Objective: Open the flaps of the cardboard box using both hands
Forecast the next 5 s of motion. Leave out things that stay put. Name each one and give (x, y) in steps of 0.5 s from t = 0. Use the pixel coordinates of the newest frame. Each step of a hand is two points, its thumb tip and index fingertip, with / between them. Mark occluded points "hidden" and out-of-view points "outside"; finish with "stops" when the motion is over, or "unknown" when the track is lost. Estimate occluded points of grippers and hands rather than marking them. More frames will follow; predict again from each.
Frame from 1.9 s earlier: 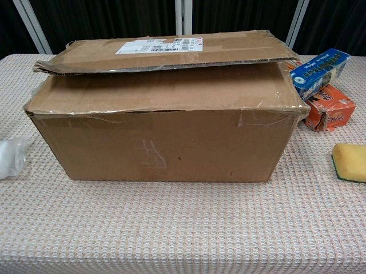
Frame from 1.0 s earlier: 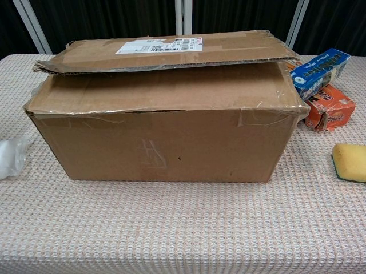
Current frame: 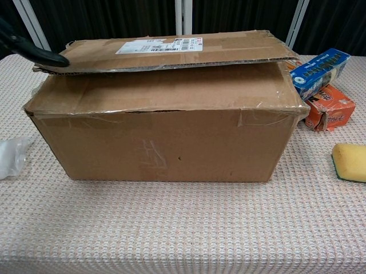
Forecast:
left robot hand: (67, 63)/(86, 0) (133, 79)/(164, 11) (150, 70)/(178, 9) (146, 33)/(172, 0) outside outside outside outside outside outside outside
right robot hand: outside outside outside outside outside outside outside (338, 27)/(320, 0) (267, 28)/(244, 0) (208, 42)/(181, 15) (199, 54)/(179, 38)

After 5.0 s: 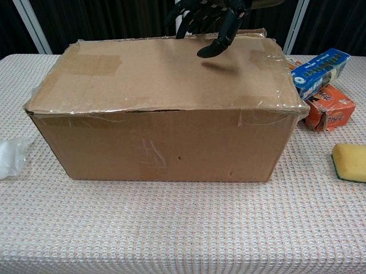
brown cardboard box: (167, 108) (167, 108) (167, 108) (167, 108) (167, 108) (167, 108) (167, 108) (167, 108) (167, 108) (190, 111) (190, 111)
right robot hand: (199, 54)/(179, 38) (196, 12)/(180, 27) outside outside outside outside (220, 17)/(172, 40) (185, 51)/(158, 71) (192, 51)/(173, 71) (206, 18)/(205, 51) outside

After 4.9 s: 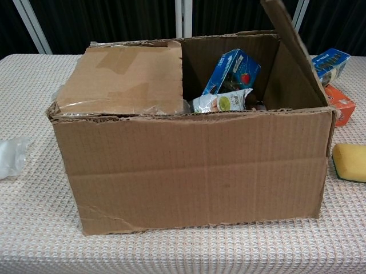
brown cardboard box: (190, 111) (190, 111) (190, 111) (190, 111) (190, 111) (190, 111) (190, 111) (190, 111) (190, 111) (187, 110) (178, 108)
left robot hand: outside outside outside outside outside outside outside (203, 83)/(228, 83) (182, 101)/(197, 94) (166, 90)/(178, 80) (139, 37)/(150, 44)

